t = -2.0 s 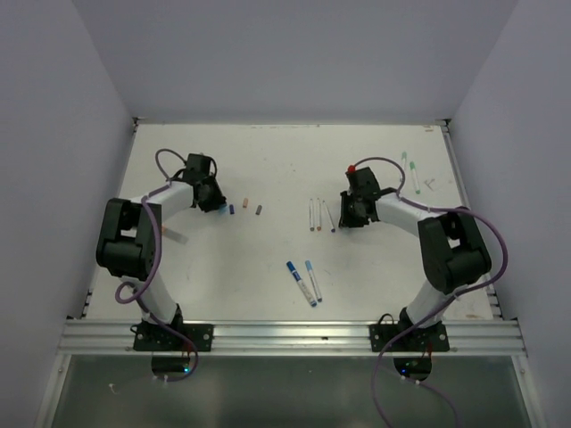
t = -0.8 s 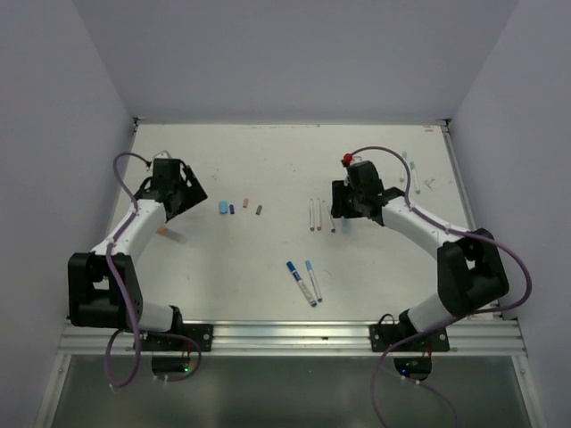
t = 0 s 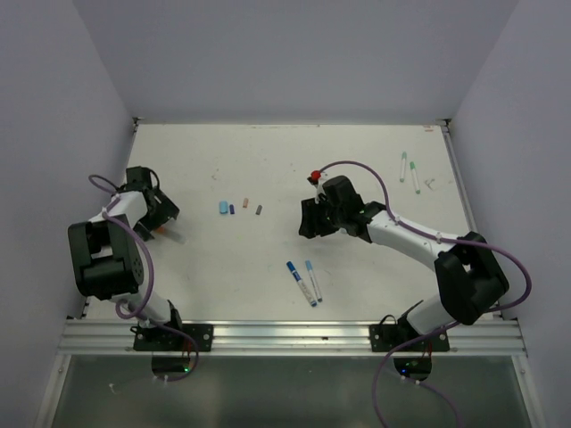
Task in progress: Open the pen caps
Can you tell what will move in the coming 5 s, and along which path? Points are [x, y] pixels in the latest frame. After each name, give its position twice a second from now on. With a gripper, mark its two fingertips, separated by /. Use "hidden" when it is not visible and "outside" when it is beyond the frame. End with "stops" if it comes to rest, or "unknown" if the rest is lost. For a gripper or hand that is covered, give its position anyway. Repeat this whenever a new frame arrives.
orange highlighter body: [173, 235] [173, 235] [174, 236] [216, 211] [235, 213] [241, 215] [250, 216] [248, 220] [249, 222] [301, 215] [346, 210]
wide orange highlighter cap: [160, 229] [160, 229] [164, 225] [213, 199] [232, 199] [237, 201] [242, 203] [239, 205] [250, 218] [311, 248] [319, 235]
robot's left gripper: [153, 236]/[173, 219] [151, 233]/[167, 219] [161, 224]/[163, 223] [210, 188]/[213, 187] [233, 198]/[235, 198] [236, 198]/[238, 197] [244, 203]/[246, 201] [242, 194]/[243, 193] [242, 196]/[244, 195] [233, 203]/[241, 200] [254, 214]/[268, 212]
robot's right gripper: [300, 232]/[312, 228] [300, 232]/[312, 228] [304, 232]/[316, 228] [285, 225]/[296, 221] [242, 236]/[252, 232] [239, 227]/[241, 226] [258, 226]/[261, 224] [242, 223]/[244, 224] [241, 235]/[242, 235] [293, 230]/[296, 229] [358, 222]/[361, 223]

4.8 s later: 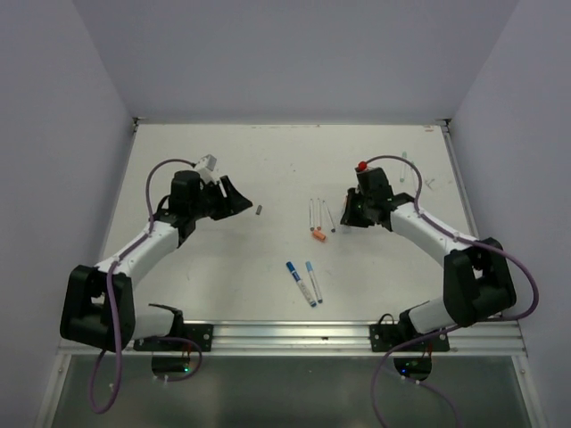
wide orange highlighter cap: [319, 235] [319, 235] [319, 235] [319, 235] [319, 235] [319, 235] [316, 237] [305, 239] [269, 233] hidden hidden
robot's left gripper: [239, 207]/[251, 204] [284, 216]/[299, 217] [302, 226]/[318, 227] [304, 232]/[322, 227] [309, 237]/[327, 228] [309, 239]/[324, 229] [312, 240]/[318, 235] [305, 244]/[309, 241] [254, 227]/[258, 225] [212, 204]/[217, 202] [205, 206]/[209, 204]
robot's right gripper: [343, 222]/[346, 222] [357, 226]/[361, 227] [351, 222]/[363, 223] [352, 217]/[366, 218] [353, 218]/[367, 219] [353, 216]/[367, 218] [353, 215]/[368, 216] [354, 215]/[369, 217] [344, 223]/[359, 222] [320, 241]/[333, 237] [308, 261]/[319, 257]

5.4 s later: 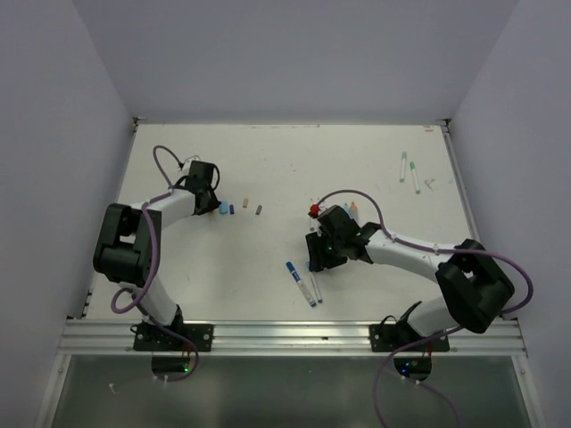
thin white pen with light blue end: [314, 282] [313, 284] [313, 283] [313, 281] [309, 263] [296, 255] [289, 251] hidden hidden hidden [292, 248]
small light blue pen cap: [309, 265] [307, 267] [307, 267] hidden hidden [282, 236] [281, 235] hidden hidden hidden hidden
robot's left gripper: [208, 207]/[212, 205] [207, 209]/[220, 203] [207, 217]/[225, 209] [214, 213]/[233, 206] [248, 214]/[262, 214] [268, 222]/[276, 224] [276, 230]/[282, 229] [283, 233]/[285, 232] stops
robot's right gripper: [310, 268]/[322, 265] [312, 280]/[323, 276] [309, 281]/[320, 278] [309, 281]/[311, 280] [312, 262]/[313, 261] [293, 254]/[294, 254] [287, 248]/[288, 247] [284, 246]/[285, 245] [280, 250]/[286, 246] [284, 253]/[286, 252] [285, 251]/[287, 250]

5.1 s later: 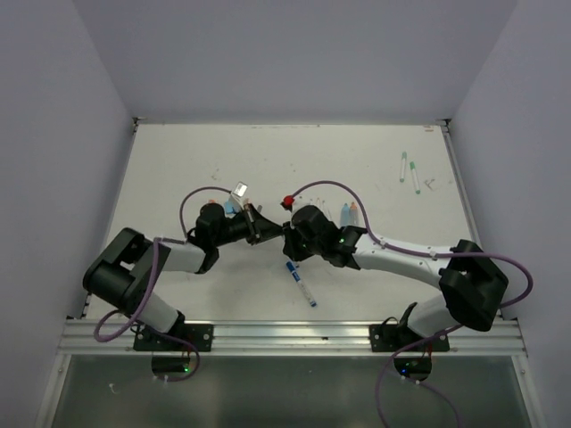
thin white pen with light blue end: [292, 248] [330, 235] [362, 220] stops
blue and white marker body: [302, 285] [302, 285] [302, 285] [302, 285] [302, 285] [302, 285] [302, 285] [302, 285] [303, 281] [297, 268] [295, 264]
blue marker cap: [291, 266] [291, 266] [291, 266] [291, 266] [291, 266] [291, 266] [291, 266] [291, 266] [290, 264] [284, 249] [283, 245]
robot's left gripper: [285, 228]/[285, 228] [271, 199]/[271, 198] [211, 201]/[211, 201] [200, 214]/[201, 214] [199, 219]/[206, 215] [198, 218]/[210, 210] [216, 222]/[228, 215] [234, 224]/[246, 219] [241, 223]/[254, 218] [260, 233]/[273, 228] [279, 243]/[289, 238]
robot's right gripper: [286, 250]/[288, 249] [321, 237]/[324, 236] [360, 220]/[362, 220] [361, 223]/[364, 223] [360, 221]/[363, 221] [352, 212]/[367, 212] [315, 257]/[328, 252] [301, 289]/[312, 281] [302, 283]/[303, 283] [297, 269]/[298, 269] [295, 265]/[295, 265]

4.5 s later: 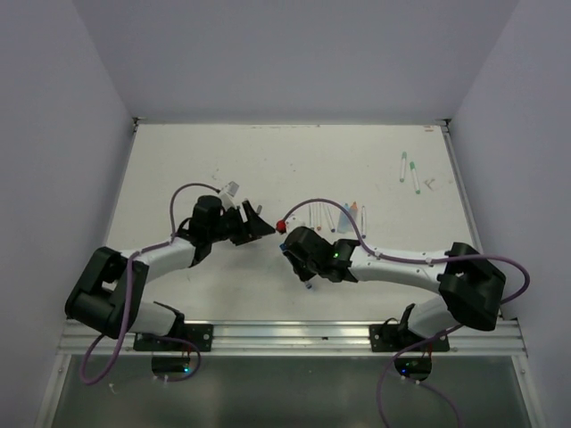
blue and white marker body: [296, 267] [294, 264] [294, 260] [294, 260] [294, 255] [288, 236] [289, 230] [298, 231] [329, 233] [366, 219] [375, 230]
robot's left gripper: [262, 234]/[274, 230] [282, 243]/[291, 238] [291, 242]/[295, 241] [294, 241]/[296, 240] [293, 237]/[295, 235] [291, 214]/[294, 212] [280, 212]/[282, 211] [279, 194]/[281, 191] [255, 177]/[258, 175] [220, 210]/[224, 209] [205, 234]/[209, 232]
robot's right gripper: [297, 269]/[297, 268] [295, 265]/[296, 264] [295, 261]/[296, 260] [288, 265]/[300, 256] [294, 255]/[295, 254] [294, 233]/[296, 231] [279, 234]/[281, 233] [297, 234]/[300, 232] [321, 232]/[324, 231] [365, 222]/[368, 222] [375, 234]/[378, 234]

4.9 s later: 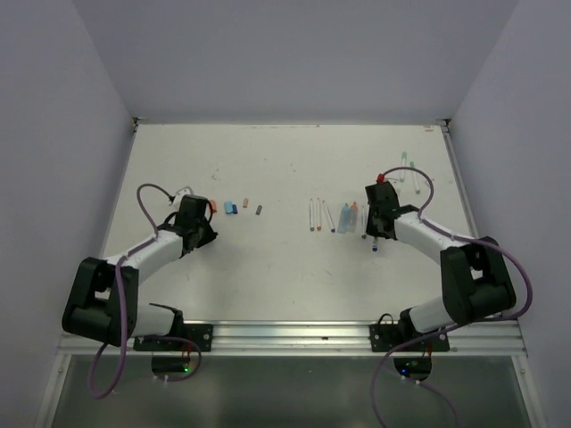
white pen with pale green cap: [403, 167] [403, 167] [403, 167] [403, 167] hidden [403, 167] [403, 167] [403, 167] [403, 167] [398, 164] [352, 171]
robot's left gripper: [207, 236]/[211, 234] [197, 226]/[200, 224] [193, 214]/[198, 209] [197, 218]/[208, 209] [213, 222]/[227, 212] [237, 218]/[252, 214] [241, 218]/[256, 215] [242, 219]/[257, 217] [242, 221]/[257, 218] [242, 220]/[257, 218] [243, 210]/[258, 208]
robot's right gripper: [375, 230]/[378, 231] [372, 226]/[375, 227] [371, 225]/[374, 226] [366, 224]/[374, 225] [367, 208]/[381, 210] [389, 166]/[406, 171] [394, 174]/[407, 177] [393, 173]/[408, 177] [400, 172]/[410, 176] [396, 172]/[398, 172] [370, 173]/[372, 173]

